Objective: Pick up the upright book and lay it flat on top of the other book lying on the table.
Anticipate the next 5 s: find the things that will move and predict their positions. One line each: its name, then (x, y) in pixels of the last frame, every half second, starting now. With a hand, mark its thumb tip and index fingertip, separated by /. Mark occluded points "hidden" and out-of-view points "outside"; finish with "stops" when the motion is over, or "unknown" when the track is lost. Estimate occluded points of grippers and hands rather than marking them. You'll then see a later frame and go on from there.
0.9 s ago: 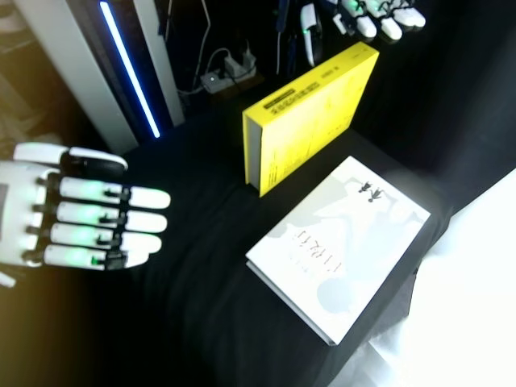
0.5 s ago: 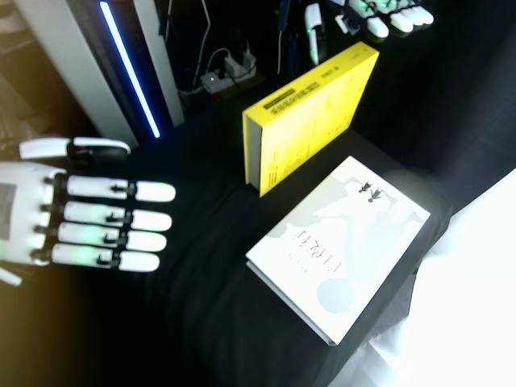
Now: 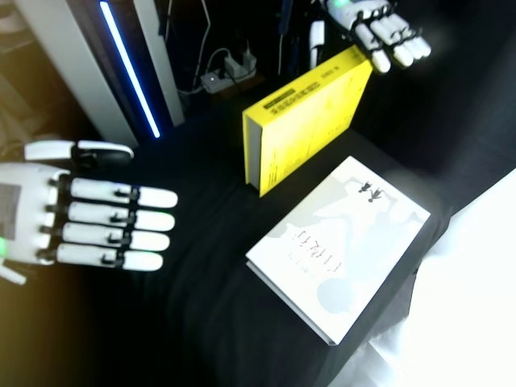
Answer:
yellow book: (306, 117) (309, 122) (304, 110) (302, 104) (295, 95) (299, 94) (312, 108) (312, 119) (303, 123) (292, 126) (299, 142)
left robot hand: (132, 155)/(177, 199) (135, 158)/(180, 198) (137, 161)/(180, 199) (138, 162)/(181, 202) (137, 166)/(180, 206) (147, 154)/(192, 178) (180, 117)/(224, 101) (217, 108)/(255, 79) (233, 125)/(265, 110) (241, 139)/(271, 133) (246, 141)/(276, 131)
right robot hand: (315, 71)/(385, 70) (324, 69)/(368, 89) (318, 50)/(353, 60) (315, 38)/(348, 44) (311, 18)/(341, 24) (316, 12)/(348, 18) (322, 31)/(358, 34) (317, 45)/(351, 49) (306, 46)/(335, 56) (293, 48)/(323, 41) (290, 63)/(332, 14)

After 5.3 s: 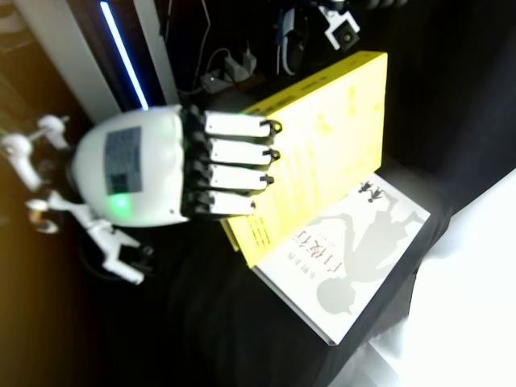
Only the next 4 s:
yellow book: (306, 153) (326, 185) (338, 217) (338, 216) (343, 219) (346, 227) (352, 239) stops
left robot hand: (250, 141)/(281, 128) (277, 159)/(312, 143) (302, 190)/(337, 184) (297, 196)/(328, 195) (298, 202)/(334, 204) (273, 216)/(331, 230) (249, 205)/(319, 247) (205, 136)/(285, 172) (147, 104)/(209, 125)
right robot hand: (290, 73)/(339, 2) (292, 80)/(341, 20) (288, 84)/(337, 30) (286, 82)/(334, 27) (286, 80)/(336, 25) (285, 79)/(337, 25) (287, 78)/(340, 26) (292, 76)/(345, 22) (300, 69)/(354, 11)

